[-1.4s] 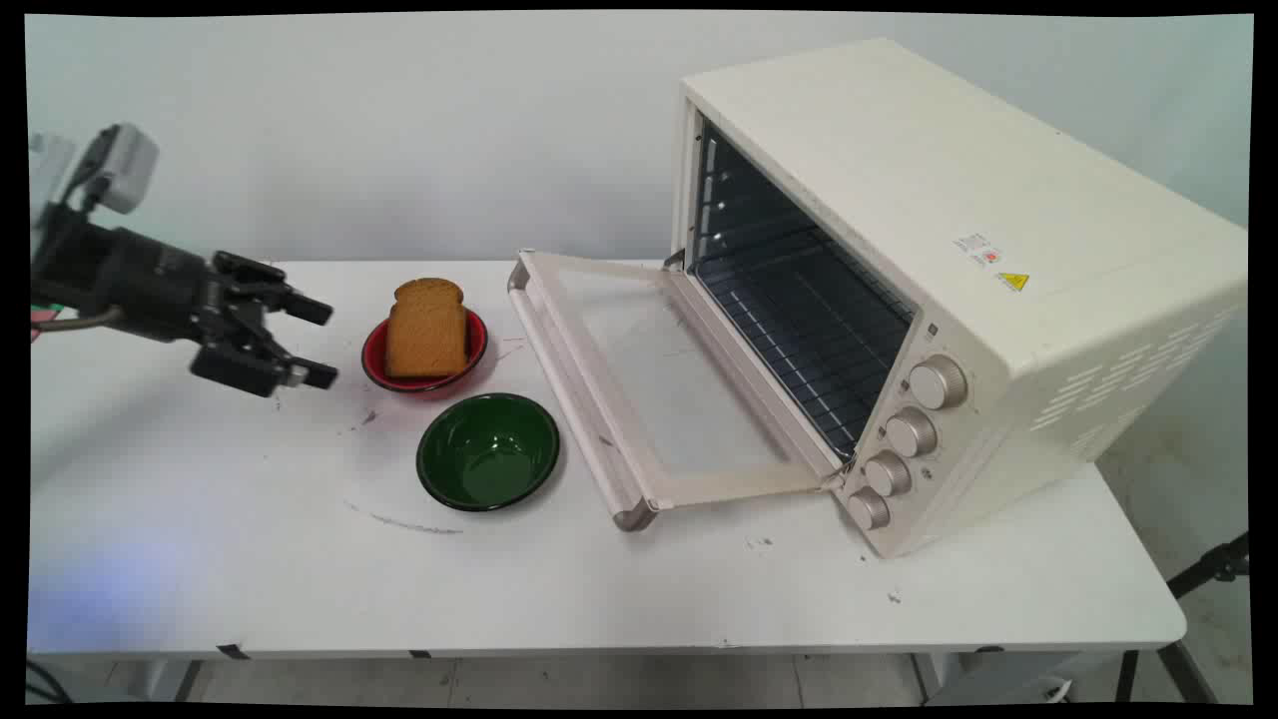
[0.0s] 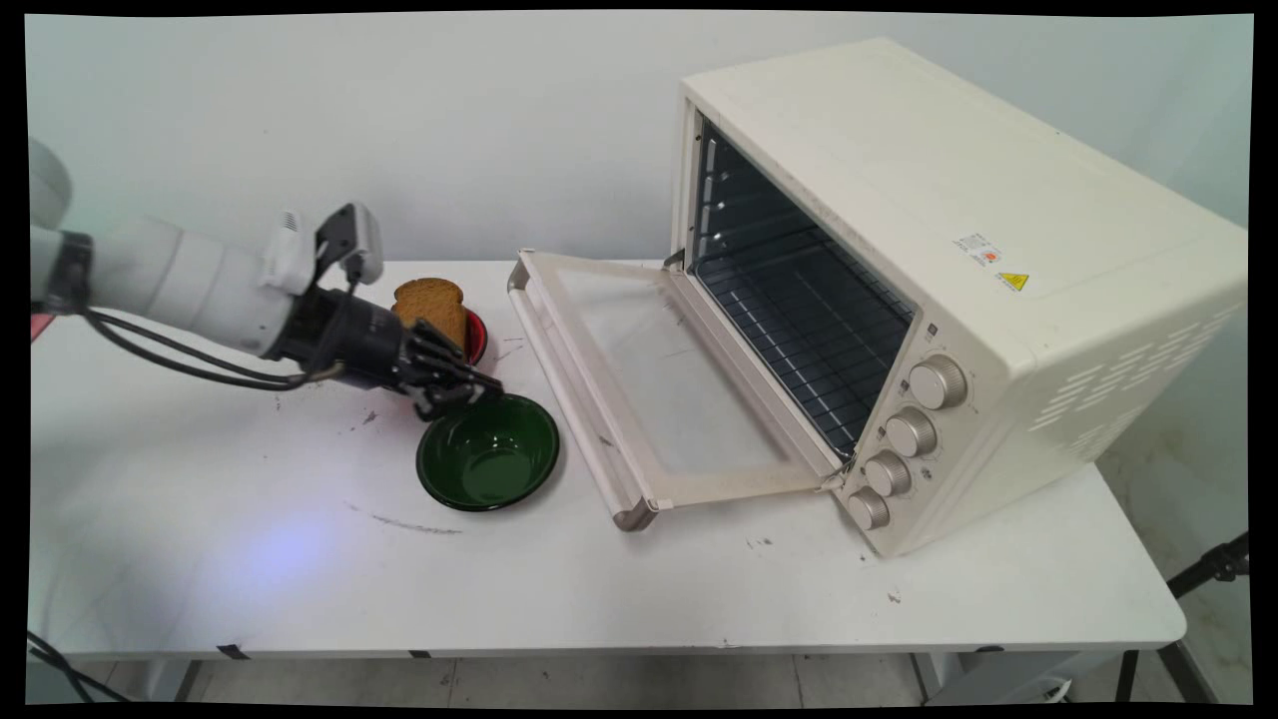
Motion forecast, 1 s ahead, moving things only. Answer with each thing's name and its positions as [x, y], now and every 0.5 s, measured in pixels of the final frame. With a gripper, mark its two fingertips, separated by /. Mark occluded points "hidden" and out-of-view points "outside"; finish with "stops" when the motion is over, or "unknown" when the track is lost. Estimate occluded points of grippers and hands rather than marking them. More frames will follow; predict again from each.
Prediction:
robot gripper: [499, 385]/[481, 395] [531, 391]/[515, 401] [553, 385]/[547, 395]

